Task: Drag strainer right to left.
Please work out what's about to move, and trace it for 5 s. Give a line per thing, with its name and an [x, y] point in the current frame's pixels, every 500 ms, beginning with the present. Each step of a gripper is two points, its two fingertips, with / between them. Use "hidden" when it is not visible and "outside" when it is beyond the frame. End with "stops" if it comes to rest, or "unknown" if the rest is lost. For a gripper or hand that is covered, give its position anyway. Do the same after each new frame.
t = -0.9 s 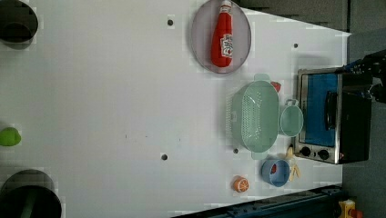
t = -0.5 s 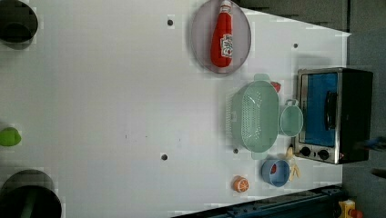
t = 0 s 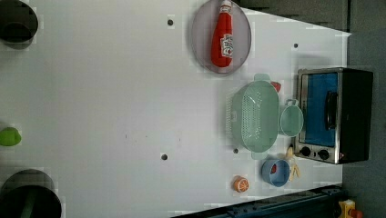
green oval strainer: [255, 117] [255, 117] [255, 117] [255, 117] [252, 119] [242, 118] [231, 117] [213, 116] [202, 115] [190, 114] [172, 115]
black two-finger gripper: outside [272, 105]/[284, 130] [261, 103]/[271, 128] [244, 101]/[244, 125] [241, 107]/[242, 131] [231, 106]/[233, 131] [220, 105]/[223, 132] [198, 105]/[202, 132] [185, 103]/[189, 131] [172, 101]/[176, 130] [152, 101]/[156, 130]

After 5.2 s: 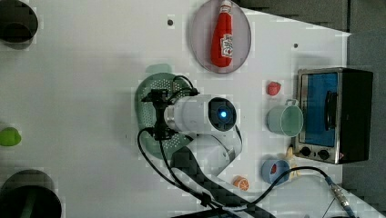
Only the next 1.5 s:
green oval strainer: [163, 116] [158, 118] [152, 121] [152, 122]
black two-finger gripper: [142, 101]/[147, 129] [134, 104]/[140, 134] [127, 109]/[134, 139] [150, 106]/[163, 138]

